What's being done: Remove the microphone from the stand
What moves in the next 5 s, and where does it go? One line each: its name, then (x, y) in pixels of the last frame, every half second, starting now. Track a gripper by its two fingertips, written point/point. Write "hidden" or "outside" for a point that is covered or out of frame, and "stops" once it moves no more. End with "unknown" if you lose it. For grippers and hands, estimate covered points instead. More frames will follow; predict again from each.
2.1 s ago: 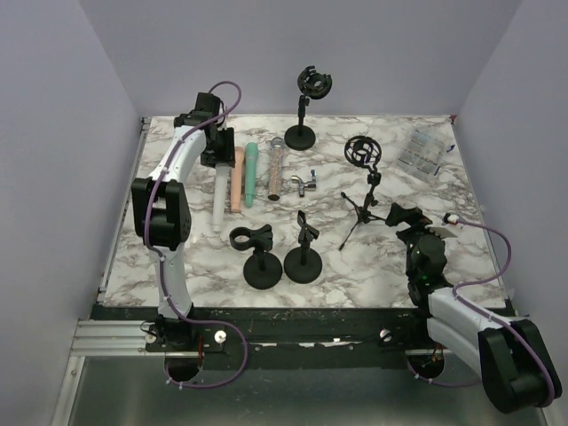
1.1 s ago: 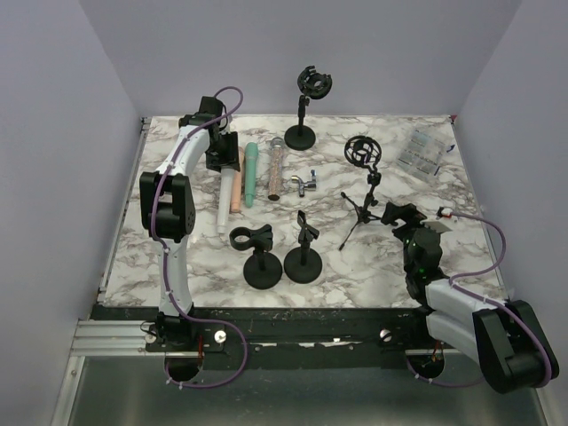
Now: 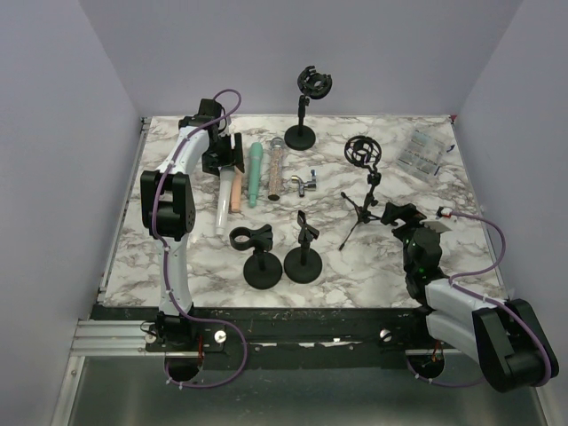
robot's left gripper: (221, 175)/(242, 171) (220, 175)/(244, 170) (219, 175)/(245, 170) (220, 178)/(246, 173) (222, 164)/(247, 158) (253, 156)/(277, 152) (274, 152)/(298, 154) stops
robot's right gripper: (390, 202)/(412, 217) (390, 202)/(412, 217) (390, 201)/(412, 216) (391, 200)/(413, 215) (396, 197)/(418, 213) (378, 197)/(400, 210) (377, 202)/(384, 215) (375, 203)/(375, 212) (374, 201)/(373, 208) (374, 200)/(373, 204) (371, 197)/(372, 199)

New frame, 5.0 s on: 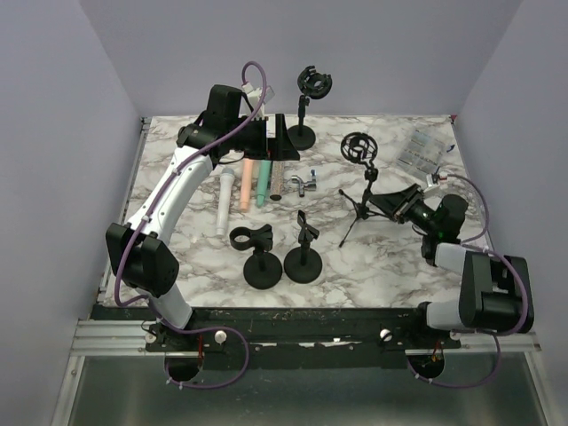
black tripod stand with shock mount: (364, 183) (360, 178) (357, 176) (354, 175) (354, 177) (354, 177) (354, 177) (354, 177) (354, 174) stops
robot's right gripper: (371, 197)/(372, 200) (367, 194)/(372, 195) (356, 190)/(362, 191) (353, 192)/(360, 193) (353, 209)/(356, 209) (353, 196)/(380, 201) (354, 194)/(362, 207) (356, 190)/(355, 197) (360, 194)/(360, 194) (357, 191)/(362, 200) (356, 179)/(359, 186)

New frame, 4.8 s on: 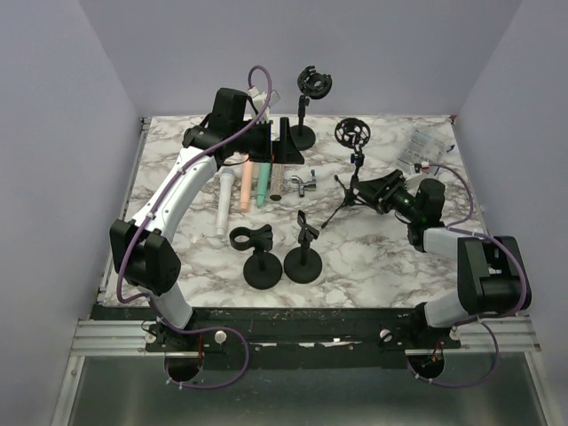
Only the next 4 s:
black tripod stand with shock mount: (353, 170) (353, 170) (353, 170) (352, 170) (352, 172) (355, 178) (353, 181) stops
robot's left gripper: (282, 159)/(304, 160) (282, 159)/(304, 160) (282, 159)/(304, 160) (282, 159)/(304, 160) (282, 159)/(304, 160) (282, 159)/(304, 160) (283, 159)/(305, 160) (280, 158)/(302, 161) (243, 141)/(272, 160)
robot's right gripper: (356, 184)/(359, 192) (357, 183)/(359, 185) (355, 184)/(356, 185) (354, 184)/(358, 184) (350, 186)/(354, 186) (344, 188)/(365, 183) (345, 155)/(374, 155) (359, 148)/(395, 151) (390, 161)/(427, 164)

